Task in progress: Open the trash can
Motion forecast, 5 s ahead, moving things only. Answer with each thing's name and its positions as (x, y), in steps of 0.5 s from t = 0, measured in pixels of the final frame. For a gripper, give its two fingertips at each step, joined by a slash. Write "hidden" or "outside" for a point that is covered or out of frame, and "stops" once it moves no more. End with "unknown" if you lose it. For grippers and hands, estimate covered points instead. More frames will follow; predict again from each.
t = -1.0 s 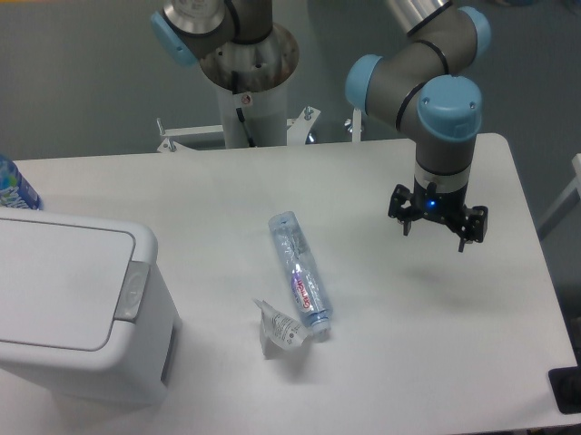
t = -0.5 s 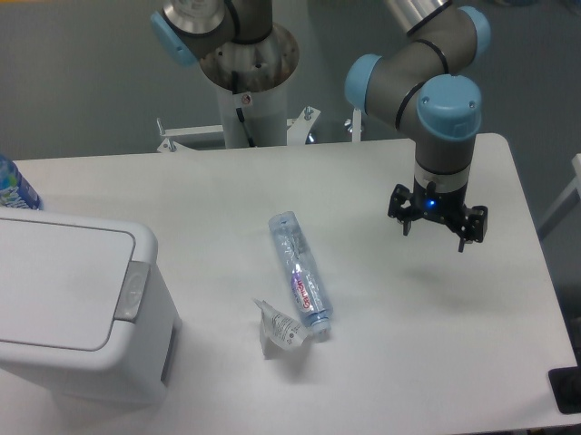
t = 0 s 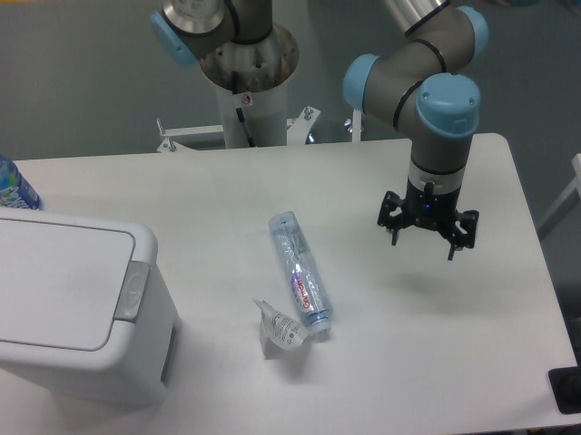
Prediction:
gripper: (451, 255)/(399, 240) (425, 273)/(370, 266) (415, 278)/(353, 271) (342, 292)/(273, 282) (281, 295)/(210, 281) (218, 309)/(146, 292) (213, 311)/(141, 294) (214, 314)/(143, 297) (214, 315)/(144, 299) (210, 313)/(138, 297) (318, 296)/(245, 293)

